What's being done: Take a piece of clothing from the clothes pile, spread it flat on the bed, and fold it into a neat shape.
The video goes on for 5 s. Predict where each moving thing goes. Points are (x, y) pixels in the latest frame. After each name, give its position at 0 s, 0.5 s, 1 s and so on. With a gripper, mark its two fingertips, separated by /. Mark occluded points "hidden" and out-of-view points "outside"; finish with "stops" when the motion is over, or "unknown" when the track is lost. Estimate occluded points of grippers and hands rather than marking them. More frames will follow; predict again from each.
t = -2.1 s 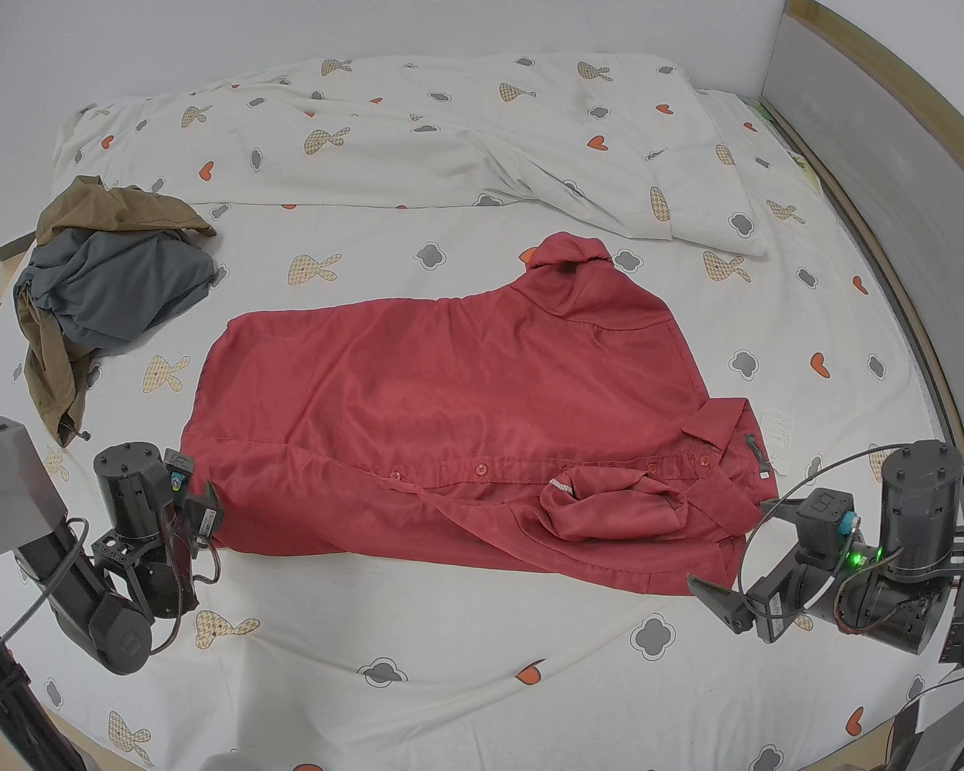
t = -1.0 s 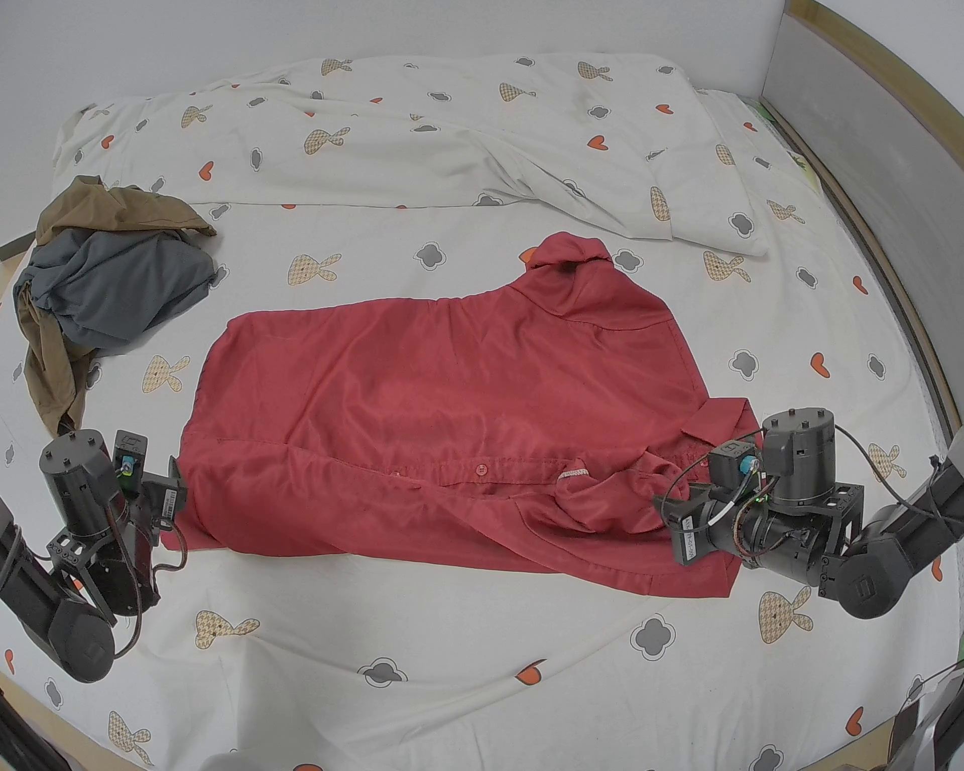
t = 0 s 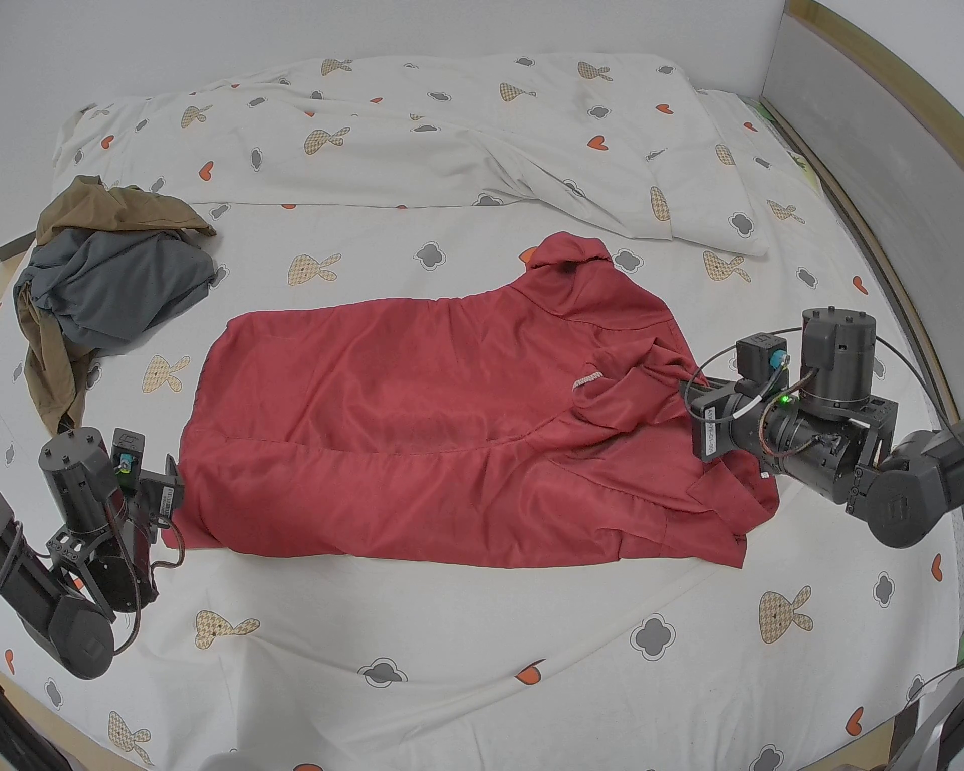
robot's left gripper: (96, 436)/(171, 457) (97, 437)/(171, 457) (93, 441)/(167, 461) (82, 455)/(154, 472) (93, 438)/(169, 440) (103, 477)/(179, 476) (100, 463)/(176, 449) (108, 465)/(184, 449) (129, 474)/(205, 460) (164, 509)/(225, 500) (157, 533)/(200, 529)
robot's right gripper: (686, 379)/(692, 377) (674, 383)/(681, 380) (659, 348)/(734, 325) (721, 425)/(772, 417) (754, 470)/(785, 485) (712, 500)/(744, 513) (675, 519)/(710, 535) (689, 427)/(713, 466) (725, 394)/(741, 439) (781, 370)/(795, 408) (786, 392)/(788, 431)

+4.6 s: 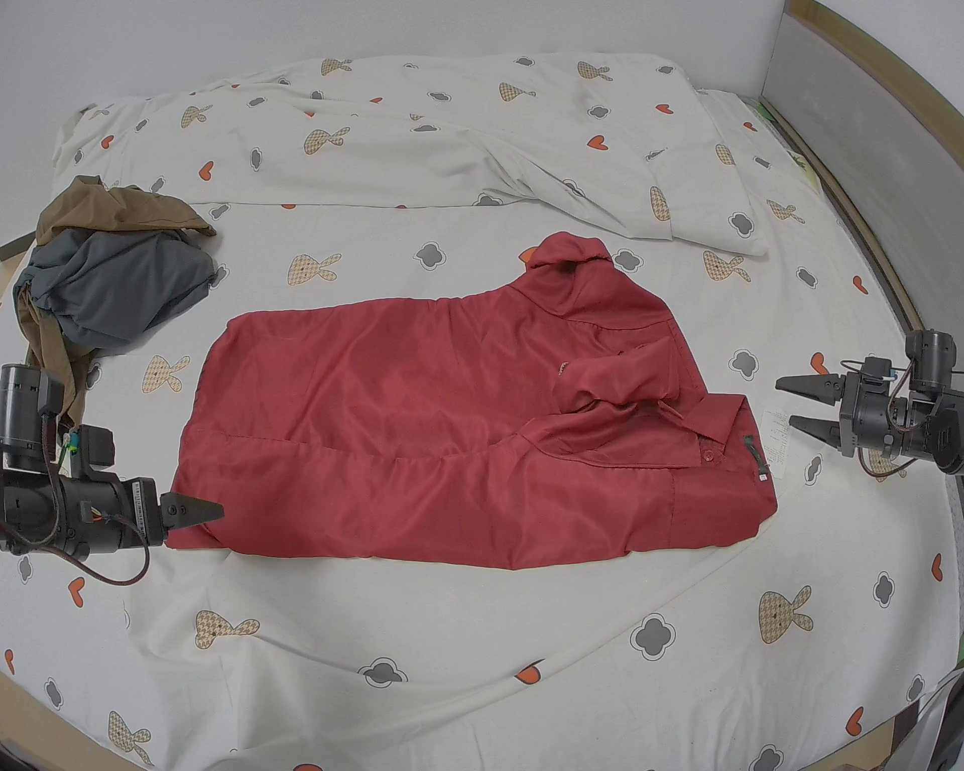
robot's left gripper: (166, 516)/(223, 506) (155, 532)/(194, 534) (163, 543)/(195, 546) (173, 518)/(205, 521) (187, 516)/(189, 516) (164, 487)/(165, 486) (155, 508)/(174, 505) (106, 476)/(145, 470) (67, 457)/(123, 455) (49, 435)/(116, 447) (53, 440)/(121, 456)
robot's right gripper: (781, 382)/(794, 420) (786, 392)/(788, 431) (785, 393)/(786, 432) (783, 396)/(784, 434) (781, 399)/(781, 438) (774, 404)/(774, 443) (763, 409)/(764, 447) (710, 377)/(727, 406) (675, 388)/(736, 387) (616, 378)/(685, 358) (593, 327)/(665, 305)

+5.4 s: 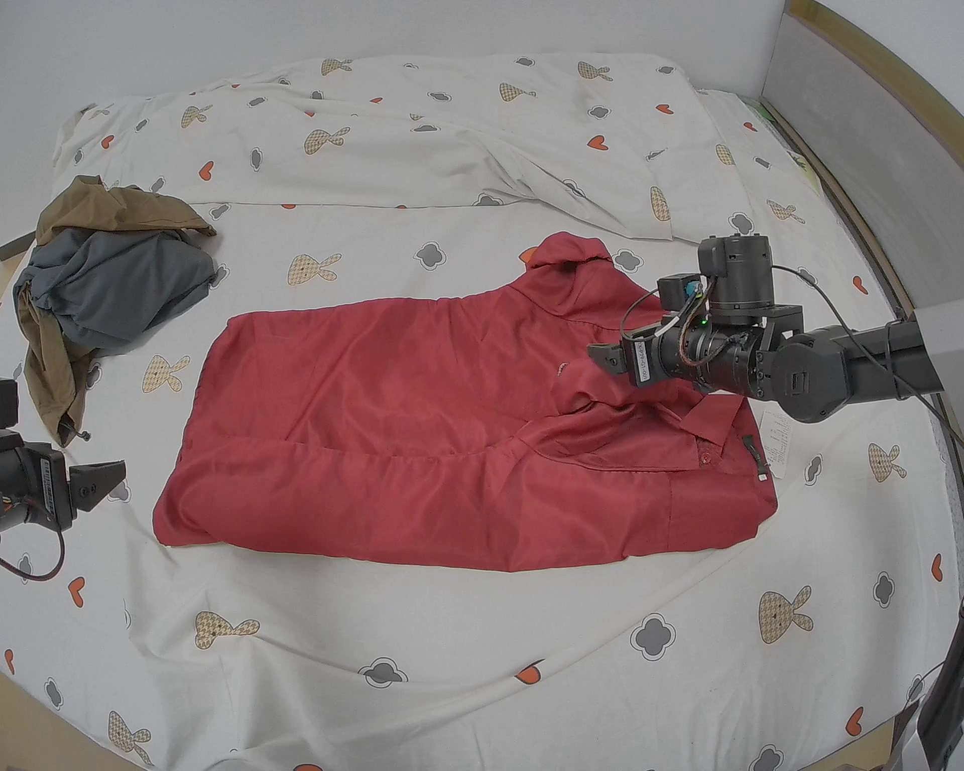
robot's left gripper: (56, 444)/(125, 462) (60, 449)/(129, 467) (64, 454)/(134, 473) (64, 456)/(134, 475) (65, 456)/(134, 475) (65, 458)/(135, 478) stops
robot's right gripper: (593, 342)/(662, 322) (582, 382)/(646, 384) (597, 370)/(660, 375) (618, 390)/(622, 390) (642, 377)/(647, 377) (666, 376)/(671, 374) (669, 444)/(673, 440) (640, 515)/(709, 456) (636, 421)/(715, 390) (614, 464)/(691, 434) (614, 536)/(689, 495)

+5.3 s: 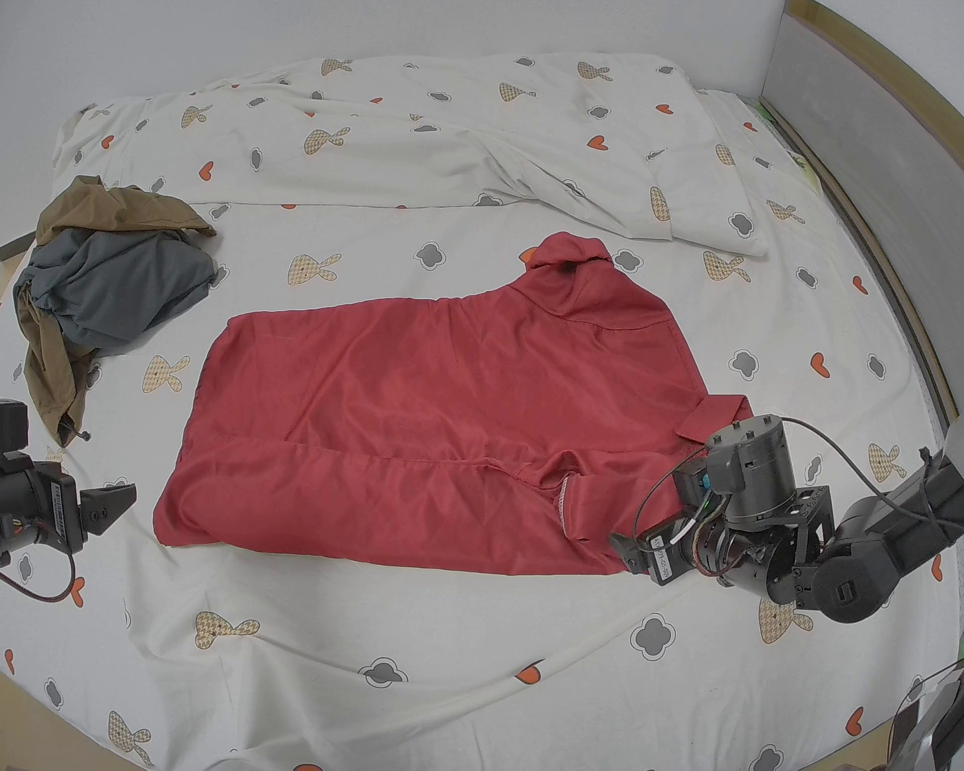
robot's left gripper: (65, 463)/(135, 484) (63, 462)/(133, 482) (64, 462)/(134, 482) (72, 475)/(142, 494) (82, 480)/(152, 491) (72, 468)/(140, 476) (58, 460)/(127, 467) (53, 453)/(121, 460) stops
robot's right gripper: (615, 529)/(691, 489) (663, 463)/(741, 431) (613, 479)/(674, 488) (600, 495)/(660, 506) (638, 441)/(694, 461) (885, 443)/(890, 467) (828, 733)/(859, 678) outside/(816, 740) outside/(802, 728) (859, 624)/(905, 618) (872, 602)/(919, 604)

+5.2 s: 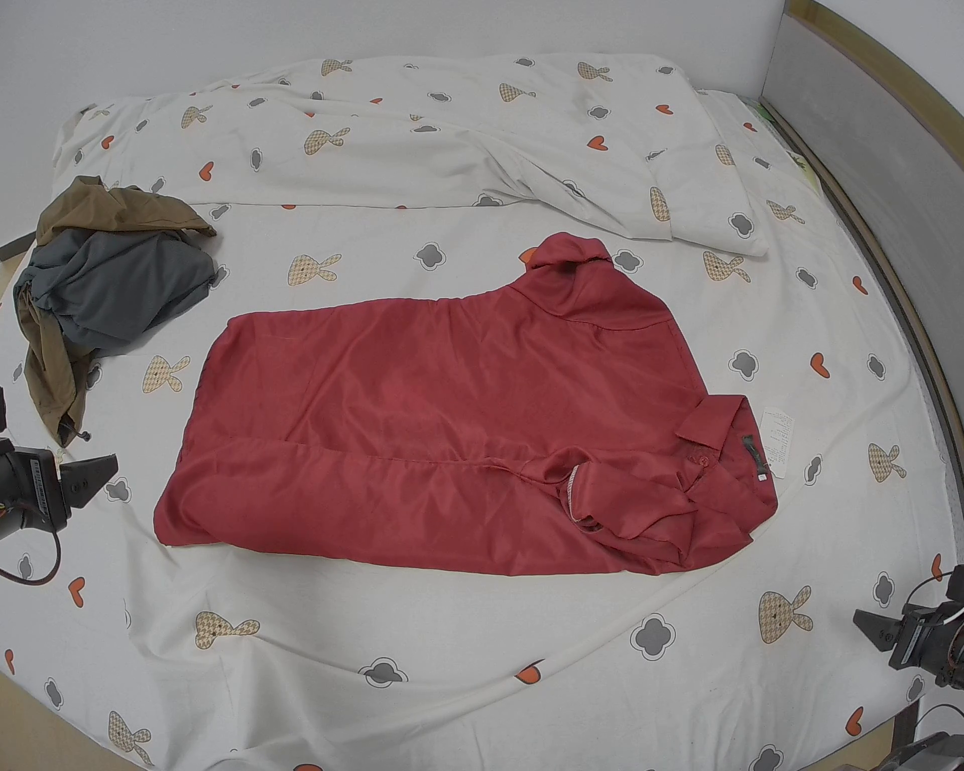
robot's left gripper: (49, 450)/(117, 455) (50, 450)/(117, 456) (50, 450)/(117, 456) (48, 451)/(115, 455) (49, 452)/(116, 457) (49, 453)/(116, 457) (56, 456)/(123, 458) (71, 458)/(137, 455) (65, 443)/(128, 431) (39, 435)/(91, 374) (37, 422)/(88, 345)
robot's right gripper: (858, 613)/(905, 610) (840, 584)/(859, 575) (772, 639)/(802, 617) (715, 731)/(770, 694) (739, 688)/(797, 664) (730, 651)/(790, 640) (722, 644)/(778, 638) (753, 439)/(792, 466) (926, 334)/(912, 389) (921, 241)/(911, 313) (815, 459)/(846, 489)

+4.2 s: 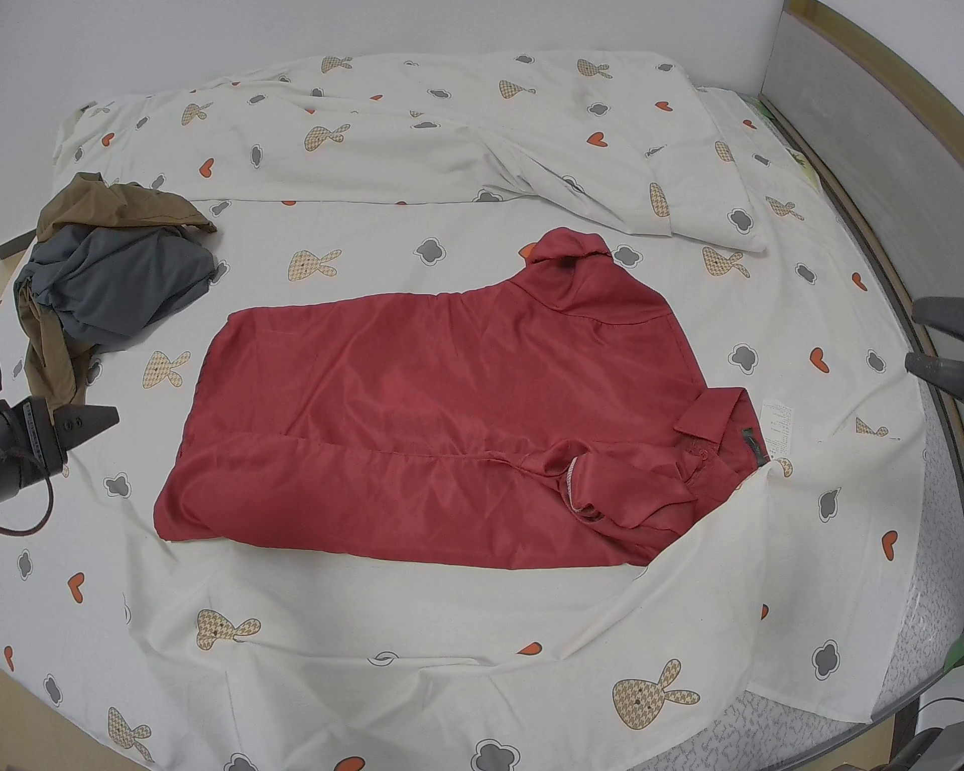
robot's left gripper: (59, 439)/(118, 411) (32, 423)/(82, 350) (40, 423)/(92, 349) (42, 425)/(95, 353) (43, 425)/(96, 353) (44, 427)/(98, 355) (46, 428)/(100, 357) stops
robot's right gripper: (925, 295)/(914, 352) (905, 266)/(900, 341) (811, 517)/(848, 539) (796, 587)/(836, 598) (816, 601)/(852, 616) (861, 608)/(892, 625) (886, 602)/(915, 624) (881, 601)/(906, 617) (892, 600)/(894, 602) (933, 580)/(935, 582) (942, 574)/(945, 575)

